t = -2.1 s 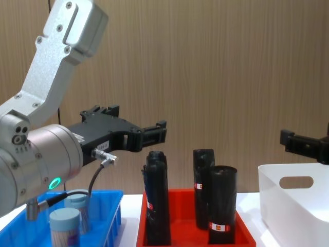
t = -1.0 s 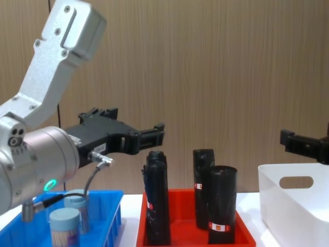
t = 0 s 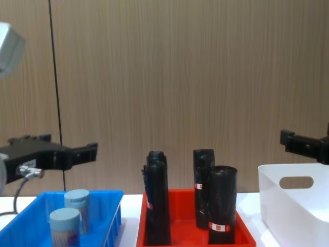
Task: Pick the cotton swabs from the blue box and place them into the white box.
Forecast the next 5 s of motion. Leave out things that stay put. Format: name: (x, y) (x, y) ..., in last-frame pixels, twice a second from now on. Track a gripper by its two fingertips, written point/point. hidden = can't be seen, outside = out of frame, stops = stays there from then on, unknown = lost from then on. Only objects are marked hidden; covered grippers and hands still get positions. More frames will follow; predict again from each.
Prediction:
left gripper: (93, 151)/(46, 142) (73, 172)/(26, 168) (65, 191)/(21, 189) (67, 204)/(27, 203) (74, 211)/(38, 208) (80, 216)/(48, 212) (83, 218)/(55, 213) (89, 220)/(63, 214) (85, 223)/(62, 216) (73, 225)/(58, 219) (70, 221)/(54, 216)

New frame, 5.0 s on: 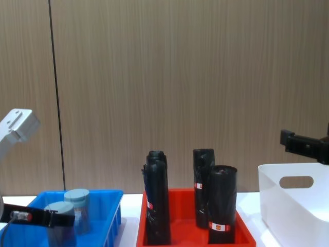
cotton swab jar with blue lid: (61, 227) (68, 200) (88, 169) (110, 144) (134, 130) (159, 123) (178, 119) (181, 119) (184, 119) stops
left gripper: (70, 221)/(54, 216) (76, 195)/(60, 190) (94, 165)/(76, 160) (112, 138)/(94, 133) (131, 122)/(116, 118) (149, 113)/(138, 110) (164, 109)/(155, 106) (167, 109)/(157, 105) (169, 109)/(160, 104) stops
right gripper: (285, 137)/(328, 130) (285, 137)/(328, 130) (285, 137)/(328, 130) (285, 137)/(328, 130) (285, 137)/(328, 130) (285, 137)/(328, 130) (283, 138)/(326, 129) (269, 140)/(311, 126) (256, 142)/(296, 123) (253, 136)/(285, 120) (250, 131)/(274, 116)

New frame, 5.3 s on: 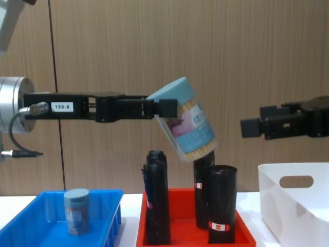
cotton swab jar with blue lid: (184, 119) (184, 119) (184, 119) (184, 119) (184, 119) (183, 119) (181, 119) (192, 115) (223, 113) (264, 119) (305, 133)
right gripper: (249, 128)/(267, 114) (228, 126)/(245, 111) (207, 123)/(224, 109) (192, 127)/(210, 111) (178, 133)/(199, 114) (167, 136)/(187, 117) (168, 133)/(183, 117) (179, 127)/(195, 112) (209, 124)/(226, 112) (249, 128)/(268, 118) (290, 141)/(311, 132)

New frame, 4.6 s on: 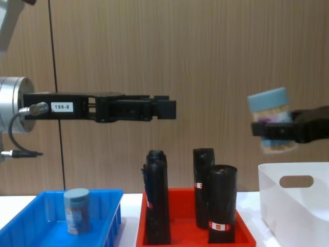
cotton swab jar with blue lid: (272, 120) (314, 136) hidden hidden hidden hidden hidden hidden hidden hidden hidden
left gripper: (168, 110)/(162, 104) (168, 110)/(162, 104) (168, 110)/(162, 104) (168, 110)/(162, 104) (179, 123)/(165, 113) (188, 136)/(165, 123) (191, 143)/(161, 127) (189, 144)/(154, 127) (184, 143)/(145, 126) (176, 138)/(132, 120) (166, 133)/(119, 114)
right gripper: (257, 129)/(277, 120) (298, 144)/(319, 135) (328, 170)/(328, 161) outside (319, 175)/(328, 167) (297, 161)/(328, 152) (286, 141)/(328, 134) (286, 139)/(328, 131) stops

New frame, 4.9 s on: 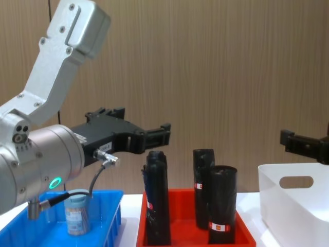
black garbage bag roll: (223, 205) (223, 205) (223, 205) (223, 205) (223, 205) (223, 205) (223, 205) (223, 205) (223, 205) (224, 196) (228, 176)
right gripper: (285, 137)/(328, 130) (279, 139)/(323, 130) (273, 141)/(318, 131) (258, 148)/(300, 137) (236, 159)/(274, 148) (221, 172)/(257, 160) (218, 188)/(252, 174) (212, 193)/(245, 179) (207, 194)/(233, 181) (207, 184)/(226, 172) (213, 159)/(232, 149)

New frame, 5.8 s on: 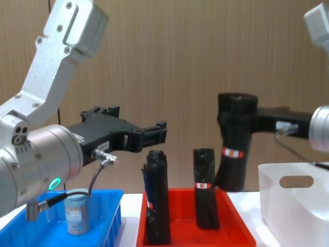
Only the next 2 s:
black garbage bag roll: (235, 142) (270, 120) (303, 128) (316, 186) (328, 221)
right gripper: (222, 120)/(241, 112) (258, 98)/(279, 92) (289, 105)/(311, 100) (296, 126)/(324, 119) (293, 132)/(328, 123)

